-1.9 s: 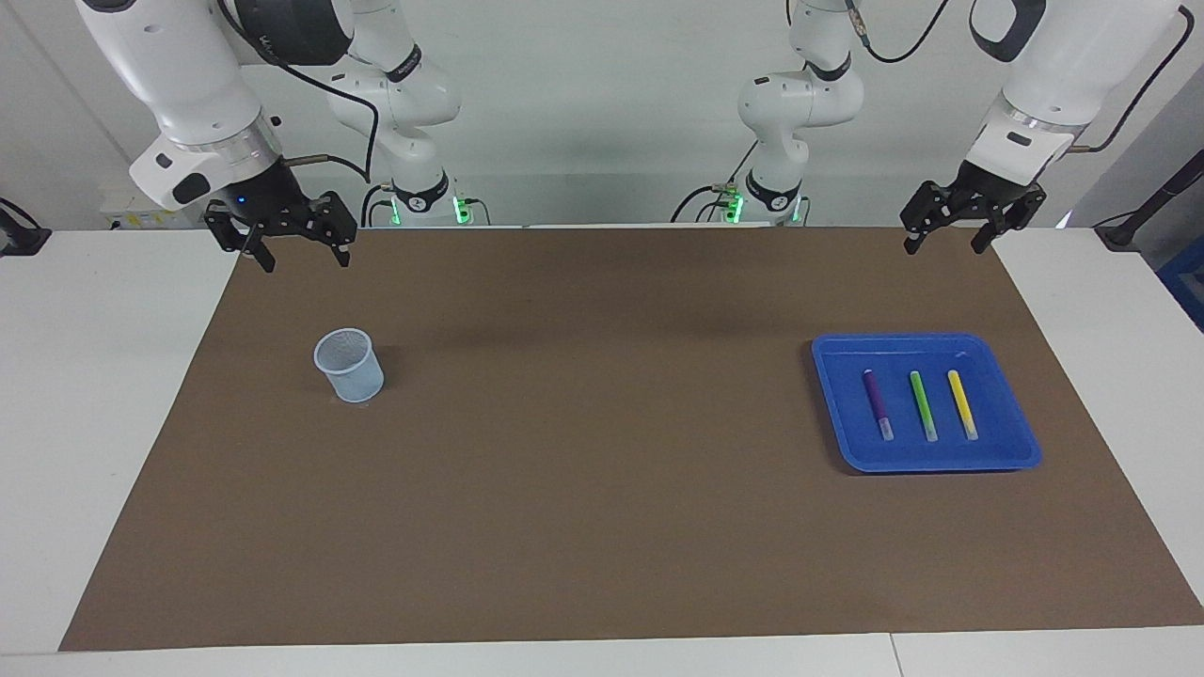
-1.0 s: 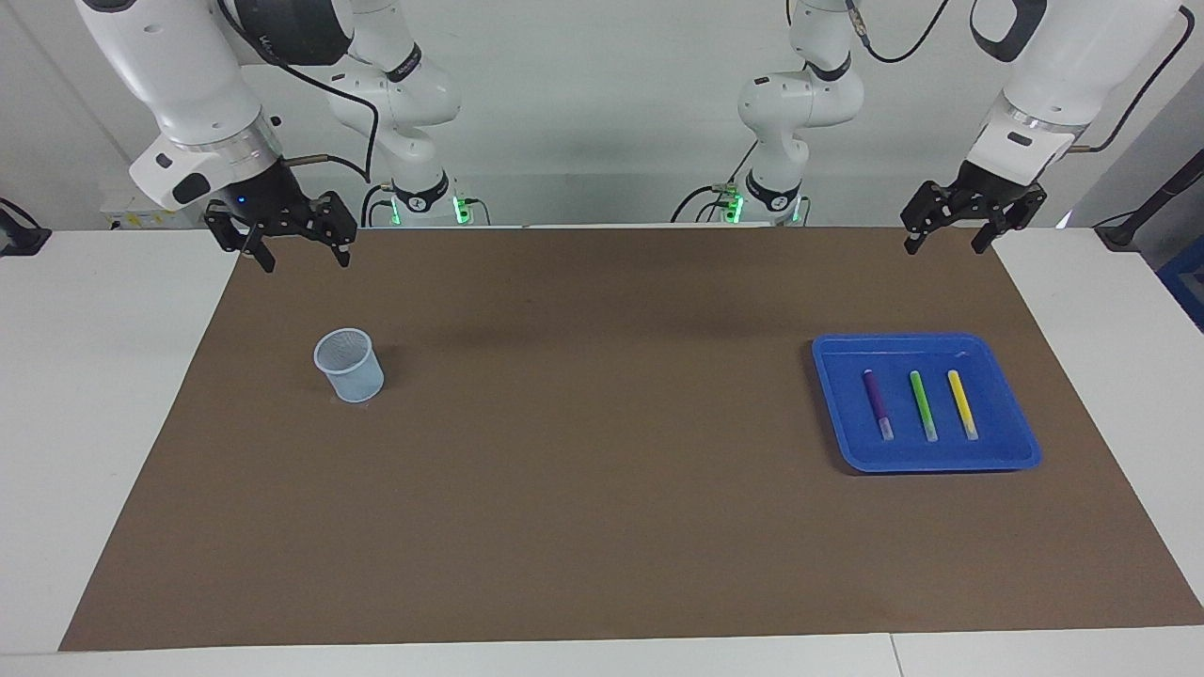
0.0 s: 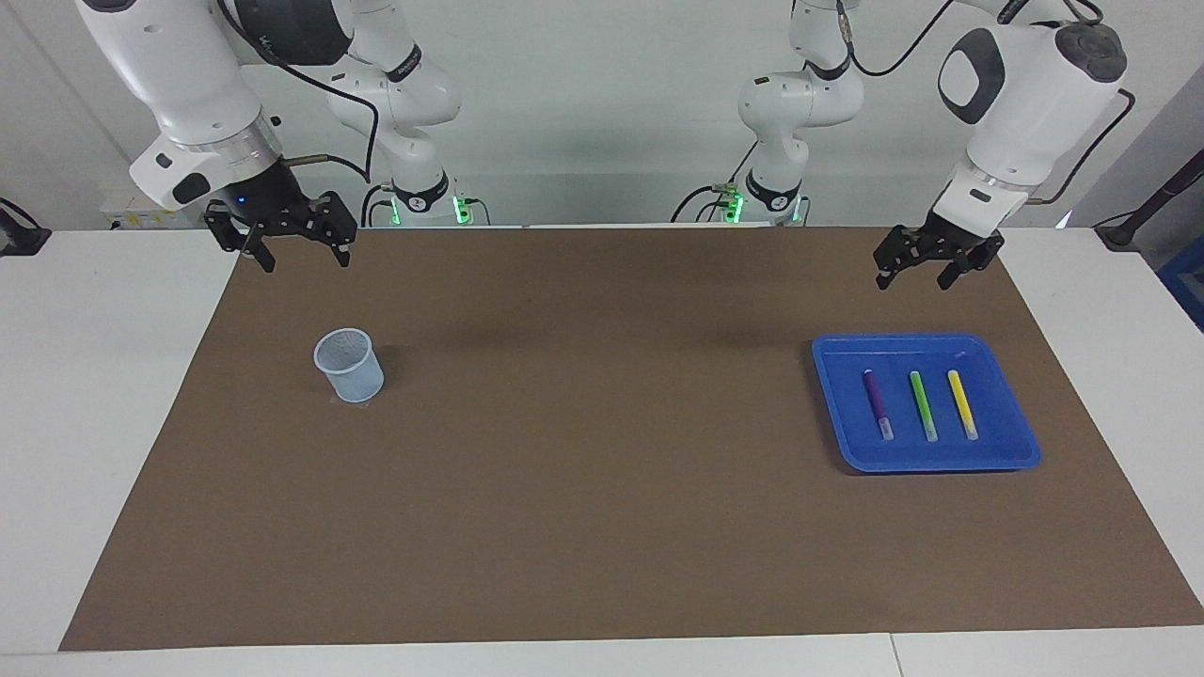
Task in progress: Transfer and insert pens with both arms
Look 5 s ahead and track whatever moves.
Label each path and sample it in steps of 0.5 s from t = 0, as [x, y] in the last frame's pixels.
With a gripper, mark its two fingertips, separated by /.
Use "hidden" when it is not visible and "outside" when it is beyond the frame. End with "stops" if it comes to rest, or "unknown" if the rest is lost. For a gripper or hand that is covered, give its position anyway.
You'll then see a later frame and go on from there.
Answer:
robot's left gripper: [887, 282]/[945, 282] [888, 333]/[942, 333] [880, 373]/[931, 373] [876, 407]/[926, 406] [869, 419]/[913, 420] [872, 421]/[898, 422] [870, 420]/[902, 422] [873, 422]/[919, 424] [881, 425]/[906, 426] [887, 424]/[896, 424] [893, 414]/[902, 413]

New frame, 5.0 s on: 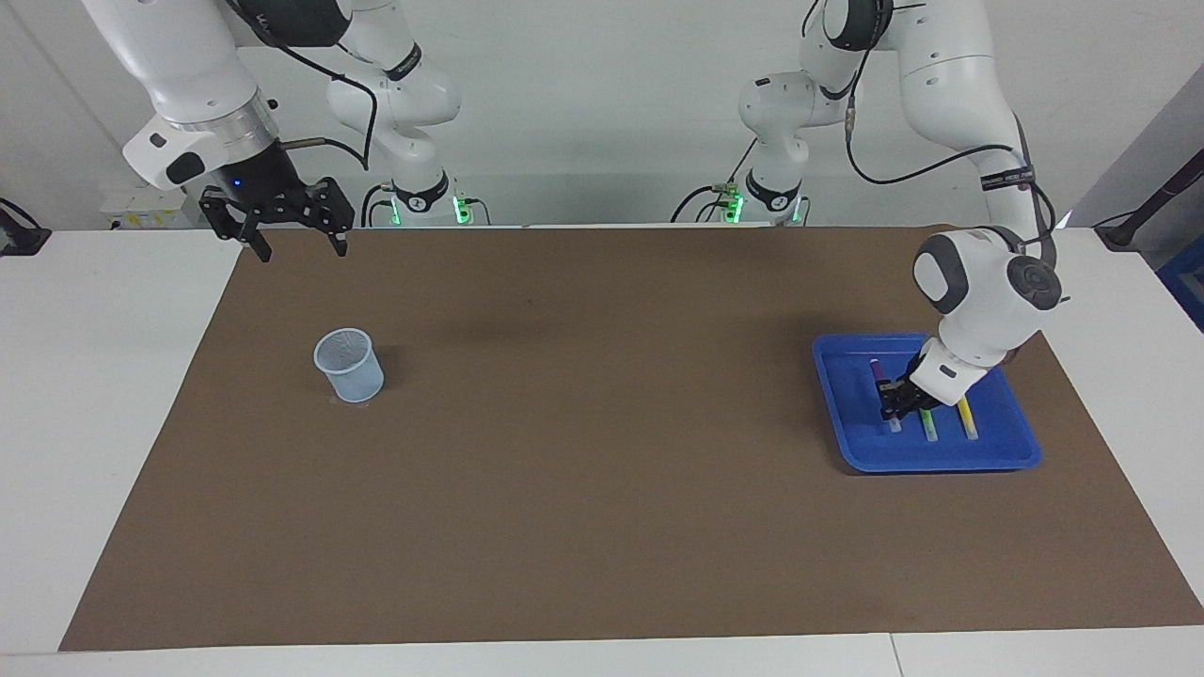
purple pen: [886, 397] [875, 370] [800, 338] [733, 310] [696, 295] [692, 293] [690, 291] [689, 289] [688, 288] [683, 291] [616, 308]
robot's left gripper: [891, 415]/[900, 415] [889, 390]/[896, 386] [805, 353]/[806, 346] [751, 328]/[750, 320] [713, 311]/[713, 302] [709, 309]/[708, 300] [708, 306]/[707, 298] [708, 304]/[707, 296] [705, 304]/[704, 295] [706, 307]/[704, 286] [722, 308]/[715, 259]
robot's right gripper: [270, 256]/[340, 250] [290, 253]/[361, 245] [380, 275]/[443, 262] [495, 269]/[549, 256] [582, 252]/[634, 240] [621, 275]/[668, 267] [649, 278]/[684, 272] [655, 280]/[679, 276] [666, 278]/[676, 276] [663, 282]/[673, 280] [606, 307]/[617, 304]

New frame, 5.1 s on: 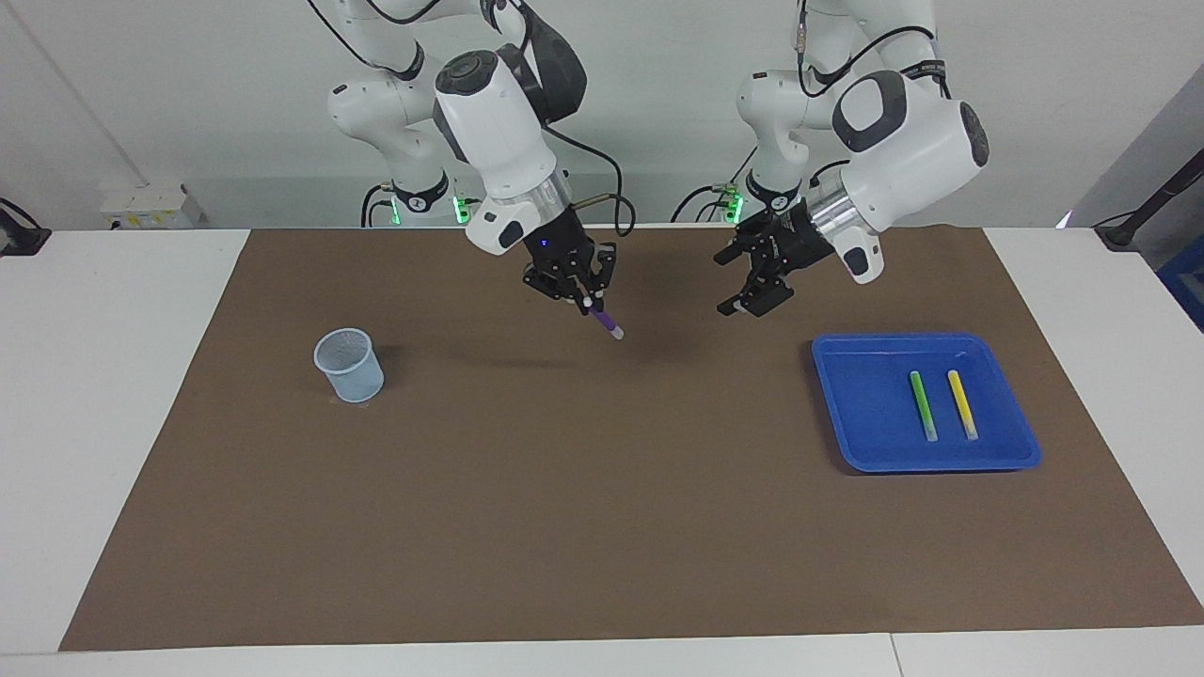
purple pen: [598, 312] [481, 305] [376, 308] [345, 319] [341, 332] [348, 364] stops
robot's left gripper: [724, 309]/[719, 262] [815, 319]/[820, 286] [873, 310]/[907, 297] [910, 324]/[956, 320] [910, 338]/[962, 341] [910, 354]/[964, 359] [902, 384]/[954, 390] [910, 389]/[957, 394] [907, 403]/[948, 407] [922, 411]/[933, 413] [924, 411]/[933, 412]
robot's right gripper: [588, 312]/[600, 309] [469, 307]/[481, 304] [359, 312]/[372, 308] [336, 326]/[348, 322] [334, 340]/[346, 336] [324, 343]/[360, 331] [350, 339]/[387, 326] [395, 333]/[430, 321] [389, 332]/[439, 315] [404, 329]/[459, 311] [453, 318]/[503, 304]

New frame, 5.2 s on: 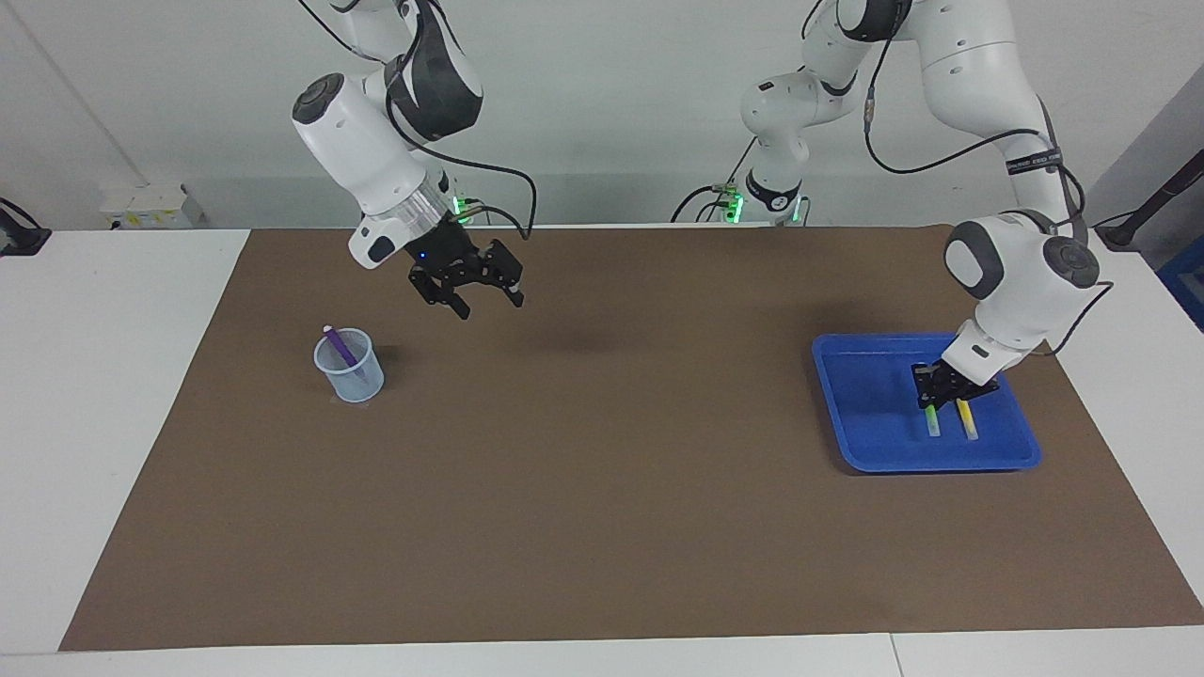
green pen: [929, 401] [894, 371] [822, 333] [772, 317] [729, 297] [714, 285] [711, 278] stops
robot's left gripper: [927, 406]/[937, 407] [895, 375]/[903, 373] [832, 344]/[834, 338] [777, 326]/[776, 317] [734, 307]/[733, 298] [716, 288]/[716, 279] stops
robot's right gripper: [467, 316]/[517, 304] [489, 313]/[538, 303] [526, 306]/[569, 294] [612, 280]/[651, 270] [659, 276]/[702, 264] [685, 286]/[726, 274] [690, 288]/[722, 280] [691, 287]/[724, 278] [696, 282]/[725, 275] [701, 281]/[720, 277] [702, 277]/[711, 275]

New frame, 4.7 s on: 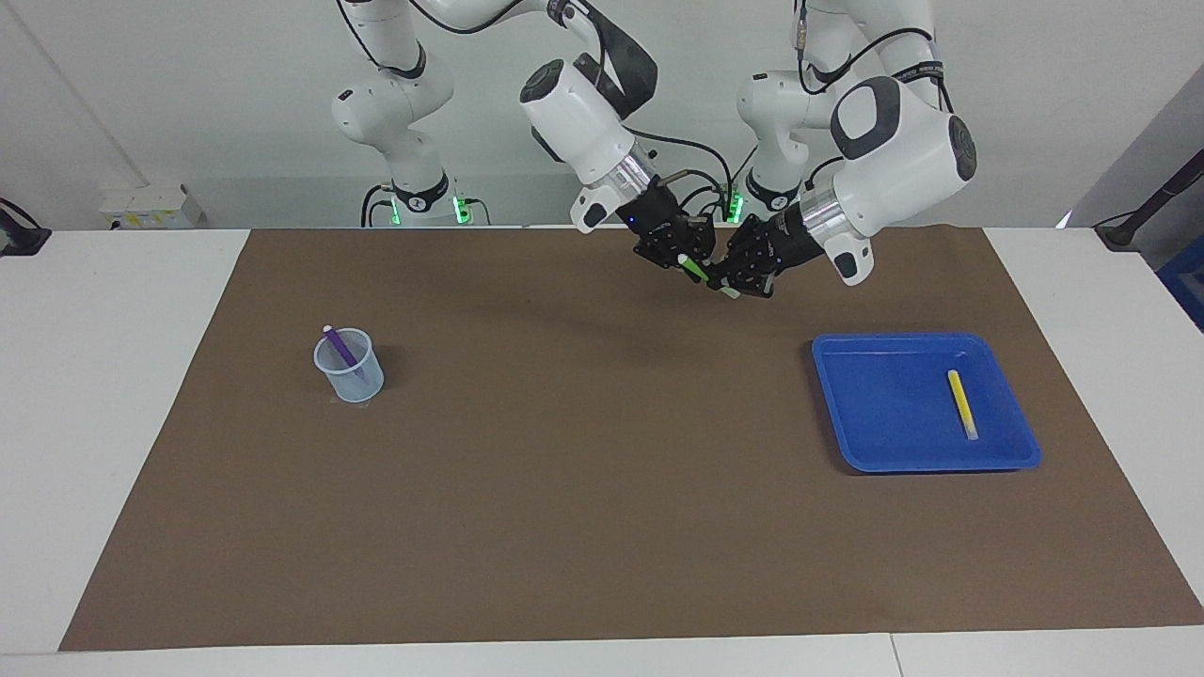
green pen: [707, 276] [705, 275] [696, 279] [648, 295] [554, 303] [394, 303] [365, 327] [355, 339] [354, 344] [352, 366] [352, 376]
robot's left gripper: [714, 285]/[713, 276] [709, 283]/[709, 274] [714, 289]/[712, 262] [733, 290]/[735, 268] [822, 299]/[839, 291] [907, 307]/[933, 308] [953, 344]/[981, 347] [950, 383]/[978, 387] [956, 401]/[985, 405] [967, 408]/[996, 412] [974, 419]/[985, 420]
robot's right gripper: [702, 279]/[716, 276] [702, 277]/[711, 275] [696, 281]/[705, 279] [648, 299]/[658, 297] [531, 308]/[542, 306] [379, 308]/[390, 303] [357, 333]/[368, 329] [348, 337]/[359, 332] [341, 341]/[357, 335] [318, 346]/[375, 325] [355, 340]/[413, 316]

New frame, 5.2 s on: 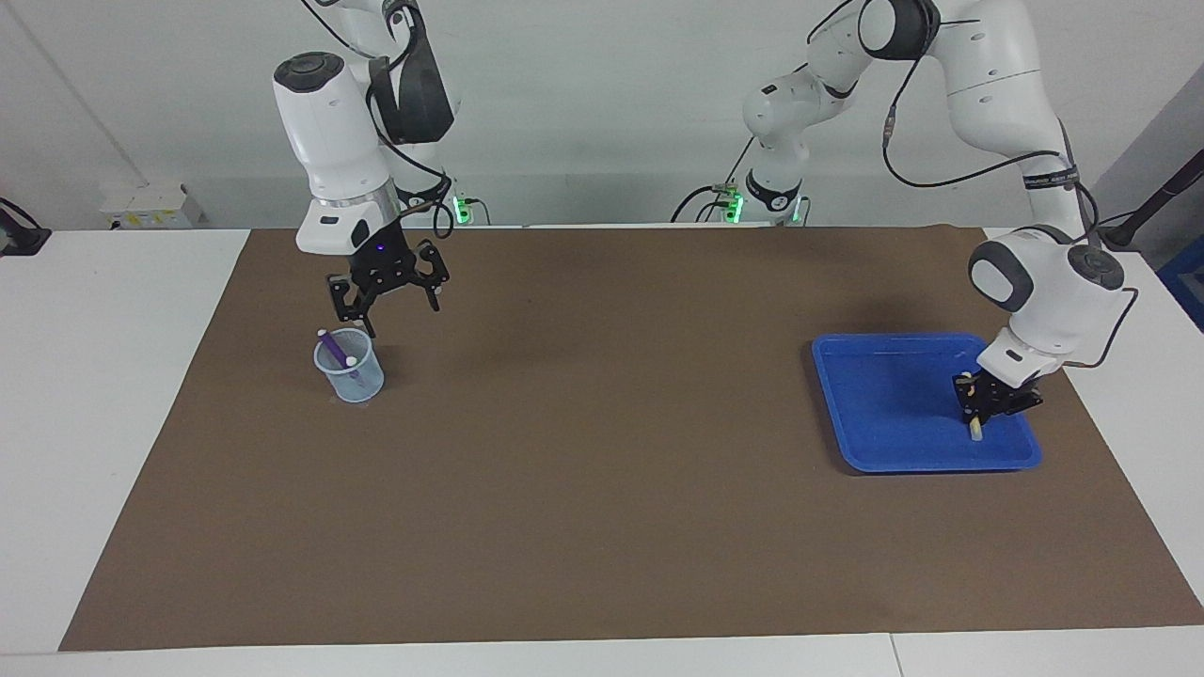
yellow pen: [971, 404] [958, 399] [908, 373] [858, 342] [802, 315] [748, 287] [722, 260] [717, 254] [717, 250] stops
robot's left gripper: [975, 419]/[985, 420] [965, 413]/[974, 412] [927, 395]/[934, 391] [870, 363]/[873, 357] [821, 332]/[821, 324] [754, 300]/[753, 291] [737, 271]/[736, 262] [729, 268]/[728, 259] [729, 264]/[728, 256] [732, 265]/[731, 256] [729, 271]/[726, 243]
robot's right gripper: [373, 335]/[432, 311] [444, 311]/[501, 295] [515, 287]/[562, 275] [554, 269]/[599, 260] [556, 269]/[602, 258] [644, 240]/[682, 225] [688, 245]/[727, 229] [697, 254]/[728, 243] [702, 254]/[724, 246] stops

